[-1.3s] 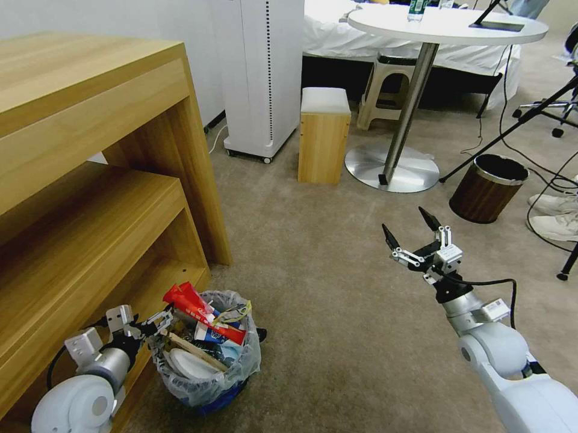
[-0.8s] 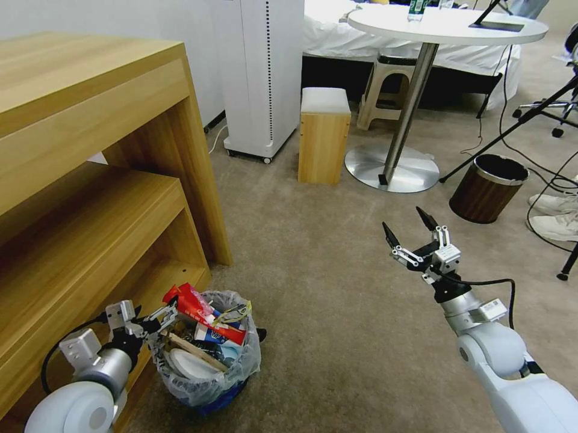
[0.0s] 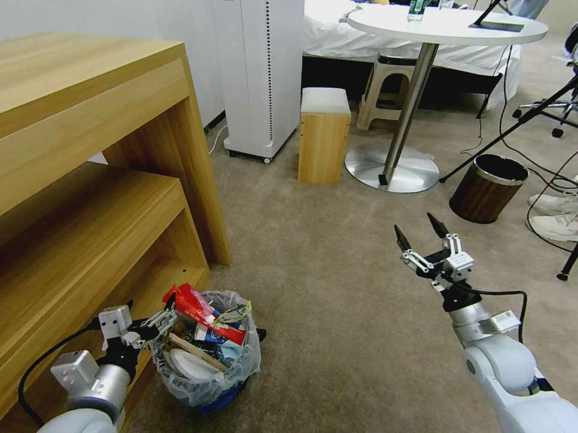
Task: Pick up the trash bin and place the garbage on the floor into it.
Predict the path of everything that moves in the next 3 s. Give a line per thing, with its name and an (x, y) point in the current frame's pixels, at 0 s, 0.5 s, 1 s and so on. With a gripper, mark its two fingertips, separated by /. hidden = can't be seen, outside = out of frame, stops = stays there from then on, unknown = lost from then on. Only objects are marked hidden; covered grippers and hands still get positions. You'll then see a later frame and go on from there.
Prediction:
robot's left gripper: (133, 305)/(176, 296) (125, 299)/(172, 293) (120, 300)/(170, 295) (117, 305)/(166, 300) (117, 307)/(165, 303) (125, 303)/(173, 298) (125, 302)/(172, 297)
robot's right gripper: (430, 216)/(397, 229) (470, 223)/(428, 228) (480, 249)/(436, 245) (479, 261)/(436, 254) (460, 267)/(419, 260) (459, 270)/(418, 262) (456, 273)/(415, 265)

